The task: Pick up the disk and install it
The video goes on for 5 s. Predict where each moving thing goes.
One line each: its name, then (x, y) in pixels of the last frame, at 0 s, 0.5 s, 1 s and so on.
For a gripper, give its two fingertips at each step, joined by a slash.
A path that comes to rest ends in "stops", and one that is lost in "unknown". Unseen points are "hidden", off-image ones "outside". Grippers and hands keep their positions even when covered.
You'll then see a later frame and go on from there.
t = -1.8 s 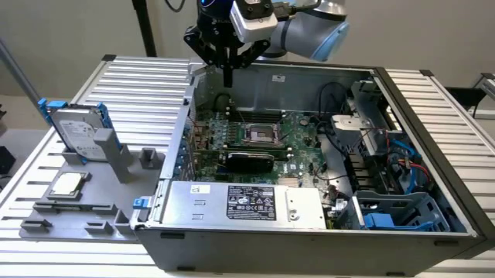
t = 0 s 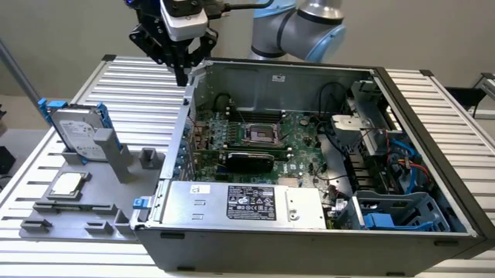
gripper: (186, 83)/(186, 83) (173, 83)/(173, 83) (160, 83)/(159, 83) (146, 83)/(146, 83) (133, 84)/(133, 84) (121, 84)/(121, 84) (109, 84)/(108, 84) (97, 84)/(96, 84) (85, 84)/(84, 84) (72, 84)/(72, 84) (59, 84)/(59, 84)

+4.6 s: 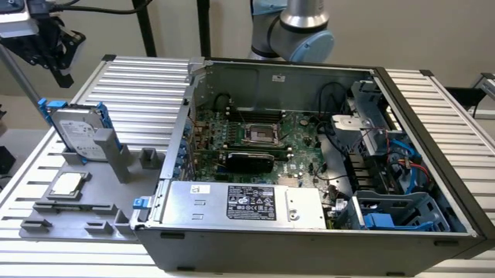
gripper: (70, 84)/(69, 84) (57, 84)/(56, 84) (47, 84)/(46, 84) stops

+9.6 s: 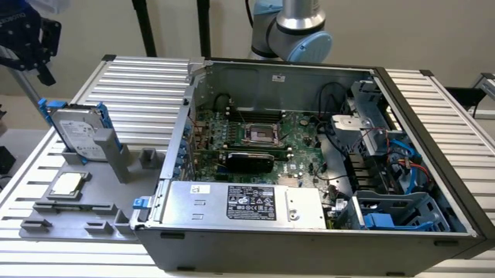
gripper: (51, 82)/(51, 82) (51, 81)/(51, 82) (51, 81)/(51, 82) (52, 81)/(51, 81) (51, 82)/(51, 82) (50, 82)/(50, 83) (48, 83)/(48, 84) (48, 86)/(48, 87) (48, 91)/(48, 91) (52, 92)/(48, 98) (58, 91)/(47, 105)

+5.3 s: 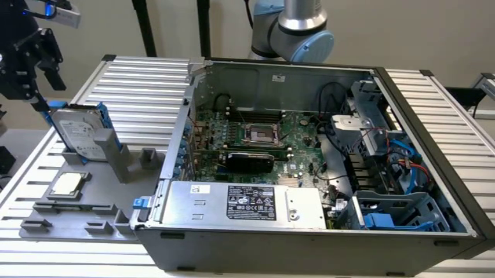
gripper: (60, 90)/(47, 108) (64, 91)/(48, 112) (66, 94)/(51, 115) (69, 97)/(54, 118) (70, 101)/(56, 122) (71, 104)/(56, 125) (71, 107)/(57, 127) (73, 107)/(59, 128) (73, 108)/(60, 128) stops

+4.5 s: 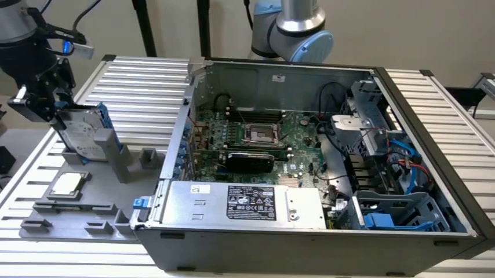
gripper: (73, 110)/(61, 127) (72, 112)/(62, 127) (72, 114)/(64, 125) (71, 115)/(64, 126) (69, 118)/(63, 126) (68, 119)/(62, 127) (68, 119)/(62, 128) (68, 119)/(62, 128) (68, 119)/(62, 128) (67, 118)/(62, 126) (63, 110)/(57, 118)

